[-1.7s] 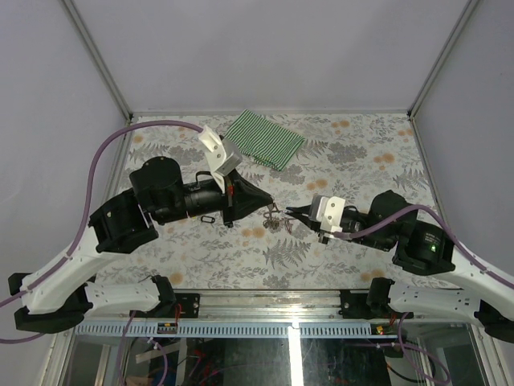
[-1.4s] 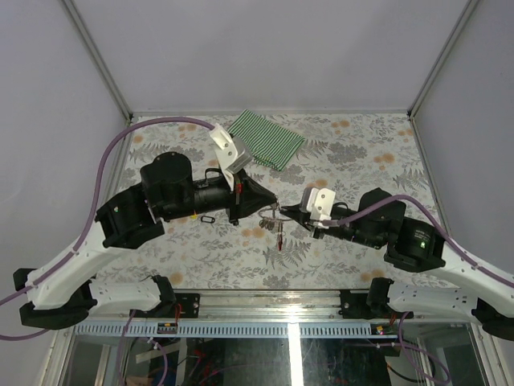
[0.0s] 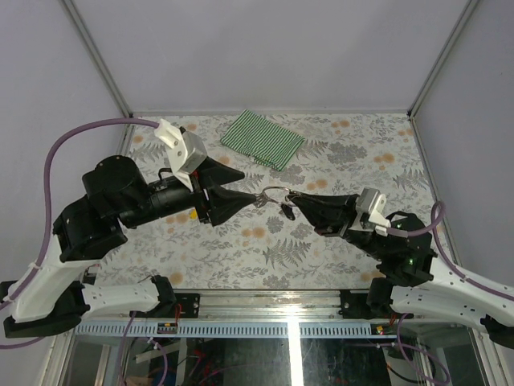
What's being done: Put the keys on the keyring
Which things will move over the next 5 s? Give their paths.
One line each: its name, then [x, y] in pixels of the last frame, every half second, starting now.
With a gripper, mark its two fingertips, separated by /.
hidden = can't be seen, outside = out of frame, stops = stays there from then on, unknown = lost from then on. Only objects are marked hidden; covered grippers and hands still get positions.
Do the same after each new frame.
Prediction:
large metal keyring with keys: [275, 195] [275, 202] [280, 202] [280, 198] [279, 196] [281, 202] [282, 205] [283, 202] [294, 200] [307, 219] [302, 218]
robot's left gripper: [248, 175]/[258, 195] [270, 187]/[276, 202] [272, 197]/[273, 199] [273, 194]/[273, 196] [272, 191]/[272, 192] [272, 200]/[273, 201] [274, 206]/[275, 208] [259, 191]/[268, 210] [257, 188]/[264, 199] [257, 203]/[263, 215] [266, 213]/[270, 223]
robot's right gripper: [289, 192]/[289, 192] [286, 200]/[286, 200] [295, 204]/[300, 193] [321, 203]/[332, 185] [301, 207]/[312, 187] [291, 208]/[301, 184] [281, 195]/[281, 195] [292, 194]/[292, 194] [300, 195]/[300, 195] [310, 213]/[310, 213] [303, 215]/[303, 215]

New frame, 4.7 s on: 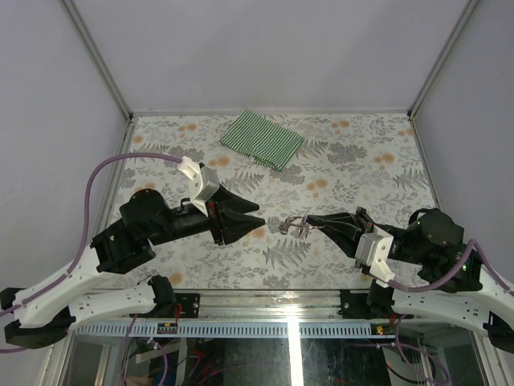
large metal keyring with keys: [303, 223] [300, 214] [298, 210] [297, 209] [296, 209] [296, 209] [297, 210] [297, 214] [296, 220] stops
robot's left gripper: [262, 208]/[266, 220] [269, 213]/[271, 220] [270, 210]/[272, 214] [276, 211]/[278, 215] [278, 213]/[279, 214] [277, 210]/[277, 211] [277, 211]/[278, 212] [280, 214]/[280, 215] [282, 215]/[282, 216] stops
robot's right gripper: [305, 217]/[305, 217] [301, 208]/[301, 208] [301, 205]/[301, 205] [298, 204]/[298, 204] [298, 204]/[298, 204] [299, 203]/[299, 203] [300, 207]/[301, 204] [300, 213]/[304, 199] [286, 226]/[288, 206] [285, 217]/[285, 206] [286, 212]/[286, 212]

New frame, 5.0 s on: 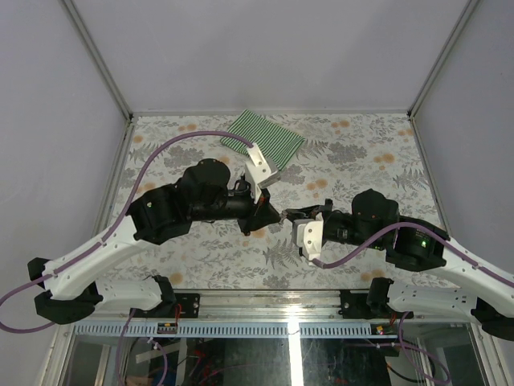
large metal keyring with keys: [297, 220] [300, 216] [294, 202] [294, 202] [292, 203] [291, 210] [286, 220] [283, 217] [283, 210] [286, 207] [290, 207]
robot's left gripper: [280, 217]/[281, 219] [267, 200]/[274, 213] [273, 196]/[281, 207] [280, 193]/[285, 199] [283, 196]/[284, 197] [282, 197]/[282, 198] [280, 209]/[281, 210] [277, 206]/[278, 208] stops
robot's right gripper: [286, 212]/[286, 212] [289, 209]/[289, 209] [289, 196]/[289, 196] [289, 196]/[289, 196] [290, 195]/[290, 194] [295, 209]/[300, 193] [302, 209]/[308, 194] [286, 214]/[292, 193] [277, 214]/[281, 194] [280, 204]/[283, 191] [279, 203]/[281, 194]

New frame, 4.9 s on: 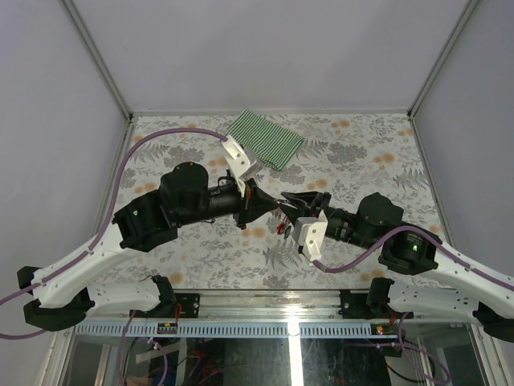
large metal keyring with keys: [289, 207] [293, 207] [296, 209] [299, 212] [302, 214] [301, 217] stops
key with yellow tag: hidden hidden hidden hidden [197, 212] hidden [197, 212] [197, 212] [197, 212] [197, 212] [204, 204]
robot's left gripper: [279, 203]/[279, 204] [280, 204]/[280, 205] [265, 197]/[270, 204] [258, 183]/[265, 187] [219, 202]/[229, 202] [194, 213]/[204, 209] [181, 218]/[190, 212] [181, 219]/[189, 212] [186, 216]/[190, 212] [188, 214]/[189, 213] [193, 202]/[194, 202]
robot's right gripper: [279, 203]/[281, 194] [281, 199]/[281, 199] [282, 201]/[282, 201] [284, 203]/[284, 203] [290, 208]/[290, 208] [290, 214]/[290, 214] stops

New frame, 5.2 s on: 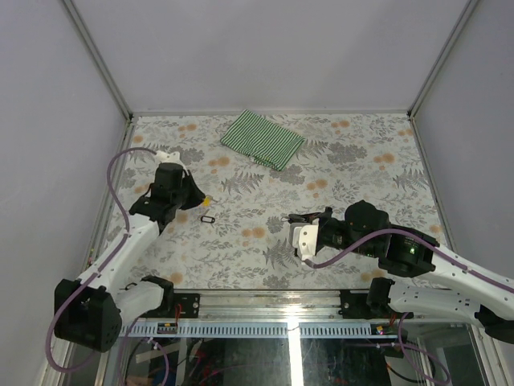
large metal keyring with keys: [300, 220] [302, 216] [303, 197] [305, 181] [302, 175] [302, 175] [302, 176] stops
key with yellow tag: [207, 200] [250, 198] [267, 200] [278, 204] [277, 195] [277, 195] [279, 194] [280, 194] stops
robot's left gripper: [203, 195]/[203, 195] [248, 188]/[249, 188] [266, 197]/[267, 197] [275, 196]/[276, 196] [276, 187]/[276, 188] stops
robot's right gripper: [289, 217]/[289, 217] [290, 212]/[290, 212] [293, 198]/[293, 198] [292, 186]/[292, 186] [287, 180]/[287, 180] stops

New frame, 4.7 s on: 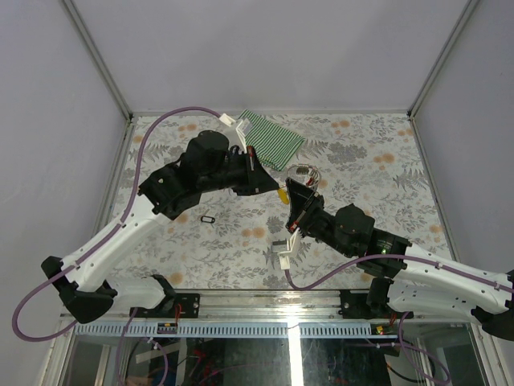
large metal keyring with keys: [304, 178] [304, 182] [302, 190] [298, 197] [297, 196] [306, 195] [319, 204] [328, 217] [337, 218] [345, 220] [341, 220]
key with yellow tag: [283, 195] [284, 198] [284, 206] [276, 213] [284, 237] [299, 258] stops
robot's left gripper: [276, 183]/[276, 183] [276, 186]/[277, 186] [276, 194]/[276, 194] [272, 202]/[273, 202] [257, 208]/[258, 208] [255, 201]/[258, 201] [259, 209]/[270, 211] [279, 232]/[293, 237] [301, 244]/[317, 252] [297, 247]/[309, 257] [302, 248]/[310, 256]
robot's right gripper: [287, 181]/[287, 181] [288, 184]/[288, 184] [287, 193]/[287, 193] [284, 201]/[284, 201] [280, 197]/[280, 197] [297, 192]/[297, 192] [319, 196]/[319, 196] [327, 204]/[327, 204] [343, 203]/[343, 203] [343, 206]/[343, 206] [336, 207]/[336, 207]

